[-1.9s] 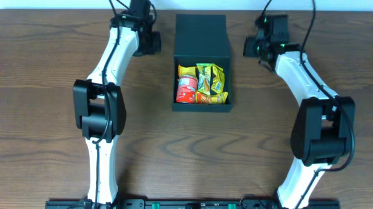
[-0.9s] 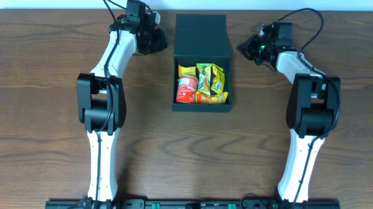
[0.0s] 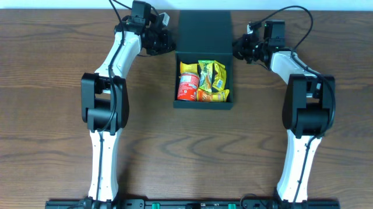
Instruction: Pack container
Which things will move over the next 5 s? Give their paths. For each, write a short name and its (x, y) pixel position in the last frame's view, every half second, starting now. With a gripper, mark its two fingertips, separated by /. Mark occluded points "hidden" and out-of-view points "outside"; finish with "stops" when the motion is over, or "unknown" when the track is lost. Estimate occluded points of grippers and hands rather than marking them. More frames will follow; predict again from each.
dark green box with hinged lid: (204, 60) (204, 56) (202, 51) (204, 51) (208, 53) (211, 55) (211, 56) (207, 66) (201, 84) stops
left gripper: (176, 46)/(175, 44) (178, 41)/(178, 38) (181, 32)/(181, 30) (183, 27)/(183, 25) (187, 21)/(187, 19) (189, 22)/(188, 19) (188, 25)/(188, 22) (191, 27)/(191, 25) (191, 27)/(191, 25) (170, 26)/(168, 24) (150, 37)/(147, 35)
right gripper: (232, 48)/(232, 46) (231, 45)/(231, 42) (230, 44)/(230, 42) (231, 38)/(231, 36) (236, 32)/(237, 30) (235, 30)/(235, 28) (225, 34)/(226, 31) (217, 36)/(217, 34) (221, 31)/(221, 29) (241, 29)/(242, 26) (265, 45)/(266, 43)

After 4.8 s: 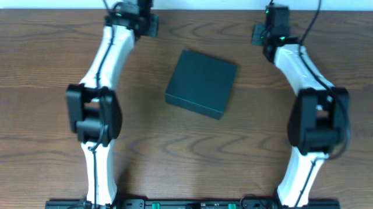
left gripper: (150, 28)/(147, 26) (149, 50)/(147, 47) (133, 64)/(131, 61) (127, 93)/(125, 90) (146, 97)/(144, 94) (155, 89)/(154, 87) (159, 90)/(158, 88) (164, 92)/(163, 89) (168, 94)/(167, 91) (170, 99)/(169, 96) (172, 100)/(171, 97)
right gripper: (256, 35)/(258, 33) (277, 60)/(278, 58) (288, 85)/(290, 82) (283, 105)/(284, 103) (258, 94)/(259, 91) (244, 86)/(246, 83) (240, 79)/(241, 77) (235, 73)/(236, 70) (231, 67)/(232, 65) stops

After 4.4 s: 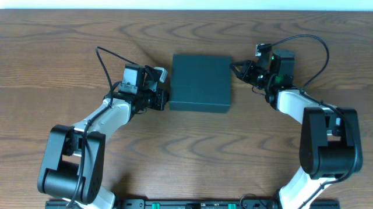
left gripper: (170, 99)/(169, 96) (171, 99)/(171, 97) (163, 101)/(162, 99) (138, 105)/(136, 104) (113, 109)/(110, 108) (108, 127)/(105, 126) (125, 134)/(122, 133) (138, 130)/(133, 128) (142, 130)/(131, 125) (146, 131)/(126, 123) (149, 132)/(121, 121)
right gripper: (230, 67)/(231, 64) (231, 66)/(232, 64) (244, 68)/(245, 66) (274, 75)/(276, 73) (304, 81)/(307, 79) (302, 101)/(305, 100) (274, 116)/(281, 116) (253, 122)/(273, 122) (250, 123)/(280, 123) (253, 123)/(288, 123) (256, 122)/(294, 122)

